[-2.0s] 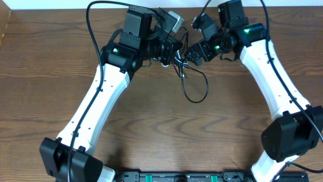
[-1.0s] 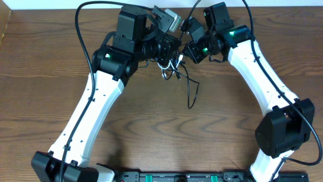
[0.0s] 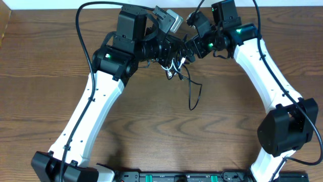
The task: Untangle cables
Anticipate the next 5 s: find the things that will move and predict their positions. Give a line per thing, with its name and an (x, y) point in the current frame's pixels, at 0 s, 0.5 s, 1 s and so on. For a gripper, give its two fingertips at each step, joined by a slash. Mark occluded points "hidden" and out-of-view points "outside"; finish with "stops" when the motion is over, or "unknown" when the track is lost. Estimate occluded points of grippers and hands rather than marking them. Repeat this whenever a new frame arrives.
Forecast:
black cable: (185, 73) (187, 73) (189, 70) (198, 63) (214, 48) (219, 49) (220, 52) (222, 53) (223, 53) (219, 52) (219, 52)
white cable: (173, 65) (176, 64) (180, 62) (189, 57) (212, 43) (217, 43) (218, 44) (220, 46) (220, 46) (218, 43) (218, 44)
robot's left gripper: (183, 42)/(183, 43) (185, 43)/(186, 43) (185, 42)/(186, 43) (184, 42)/(185, 43) (184, 42)/(185, 42) (186, 42)/(188, 45) (195, 50)/(199, 54) (201, 53)/(204, 56) (203, 52)/(206, 56) (203, 52)/(206, 56) (196, 48)/(202, 54)
robot's right gripper: (179, 51)/(197, 39) (177, 45)/(193, 32) (186, 40)/(186, 40) (205, 35)/(205, 35) (232, 26)/(232, 26) (235, 24)/(235, 24) stops

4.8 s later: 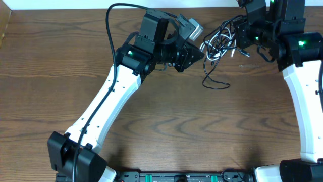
black cable: (219, 52) (219, 52) (218, 52) (216, 52) (212, 51) (211, 53) (211, 54) (200, 53) (241, 70) (239, 65) (218, 62)
white cable: (218, 44) (218, 44) (217, 44) (215, 44) (207, 43) (182, 37) (165, 35) (150, 36) (221, 68) (233, 52) (215, 50)
robot's left gripper: (200, 51)/(203, 55) (195, 47)/(201, 54) (195, 47)/(201, 54) (198, 51)/(198, 52) (182, 40)/(183, 41) (139, 21)/(140, 21) (107, 16)/(108, 16) (71, 16)/(72, 16) (59, 15)/(60, 15) (102, 14)/(103, 15) (138, 22)/(140, 23)
robot's right gripper: (234, 24)/(234, 24) (234, 24)/(234, 24) (233, 25)/(233, 25) (231, 25)/(231, 25) (233, 25)/(233, 25) (244, 31)/(244, 31) (249, 46)/(249, 46) (253, 53)/(253, 53) (265, 54)/(265, 54) (257, 53)/(257, 53) (227, 54)/(227, 54)

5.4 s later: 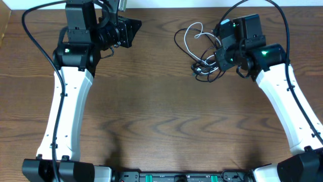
black cable: (202, 60) (210, 69) (218, 78) (219, 78) (219, 78) (222, 78) (222, 78) (222, 79) (223, 80) (221, 80) (208, 75)
white cable: (201, 49) (207, 52) (212, 53) (212, 53) (213, 53) (215, 54) (215, 54) (216, 55) (217, 57) (217, 58) (206, 53)
robot's left gripper: (138, 22)/(140, 23) (163, 33)/(166, 34) (186, 50)/(188, 51) (190, 64)/(192, 65) (190, 72)/(195, 74) (196, 61)/(202, 63) (197, 60)/(203, 62) (198, 69)/(204, 71) (197, 69)/(203, 72) (203, 74)/(204, 74) (183, 64)/(184, 64)
robot's right gripper: (218, 53)/(219, 53) (209, 58)/(233, 46) (220, 56)/(243, 46) (221, 54)/(245, 44) (219, 54)/(243, 44) stops

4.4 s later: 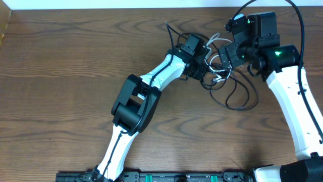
black cable: (223, 81) (210, 75) (196, 70) (185, 65) (184, 60) (182, 56) (173, 53) (174, 54) (180, 56) (177, 54) (177, 55)
white cable: (218, 59) (208, 54) (197, 49) (189, 44) (192, 39) (194, 34) (189, 29) (190, 29) (193, 31) (192, 31) (190, 33)
robot's left gripper: (203, 74)/(204, 74) (188, 67)/(189, 67) (177, 38)/(178, 38) (178, 41)/(179, 41) (179, 34)/(180, 34) (188, 37)/(189, 37) (186, 32)/(187, 33) (185, 32)/(186, 32) stops
robot's right gripper: (219, 53)/(244, 42) (220, 52)/(243, 42) (214, 55)/(236, 44) (198, 57)/(217, 47) (190, 54)/(208, 44) (191, 47)/(196, 44) (184, 53)/(202, 42) (182, 54)/(199, 43) (182, 54)/(200, 42) (176, 52)/(194, 39) (175, 53)/(191, 41)

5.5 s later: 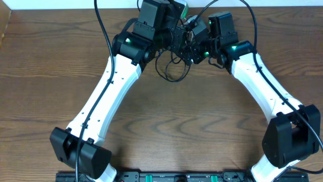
black cable: (176, 56) (176, 56) (177, 56) (180, 55) (177, 52) (165, 51) (159, 51) (175, 61) (180, 62) (177, 61) (172, 60)
white cable: (189, 34) (188, 37) (189, 38) (189, 38) (181, 42) (166, 45) (158, 49) (178, 57) (183, 56) (180, 56) (176, 56)
robot's left gripper: (182, 31)/(183, 32) (183, 31)/(184, 31) (183, 31)/(184, 32) (181, 30)/(183, 31) (164, 24)/(165, 24) (134, 16)/(135, 17) (152, 20)/(153, 20) (175, 28)/(176, 28) (182, 30)/(183, 30) (177, 25)/(178, 26) (176, 25)/(177, 25)
robot's right gripper: (177, 53)/(192, 42) (181, 49)/(191, 42) (188, 46)/(188, 46) (196, 48)/(196, 48) (206, 49)/(206, 49) (221, 51)/(221, 51) (216, 52)/(227, 47) (214, 52)/(228, 46) (201, 52)/(214, 45) (191, 55)/(202, 48) (190, 51)/(201, 43)

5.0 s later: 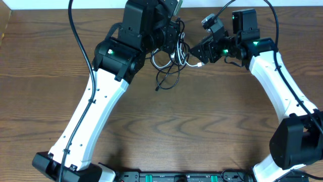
black cable: (172, 60) (171, 60) (170, 60) (186, 50) (187, 45) (171, 48) (173, 40) (172, 34) (150, 46) (133, 65) (150, 72)
white cable: (176, 56) (175, 56) (176, 53) (190, 43) (191, 41) (179, 49) (180, 42) (178, 35) (154, 44) (136, 60) (155, 64)
robot's left gripper: (176, 25)/(177, 25) (176, 25)/(177, 25) (176, 25)/(178, 25) (173, 24)/(174, 25) (132, 12)/(133, 12) (116, 10)/(117, 10) (104, 9)/(105, 9) (96, 9)/(97, 9) (96, 9)/(97, 9) (130, 11)/(131, 11) (178, 26)/(179, 27)
robot's right gripper: (190, 51)/(201, 43) (176, 53)/(186, 42) (181, 48)/(181, 48) (202, 46)/(202, 46) (241, 39)/(241, 39) (254, 41)/(254, 41) (286, 40)/(286, 40) (307, 40)/(307, 40) (302, 40)/(314, 40) (259, 37)/(272, 34) (255, 38)/(267, 36)

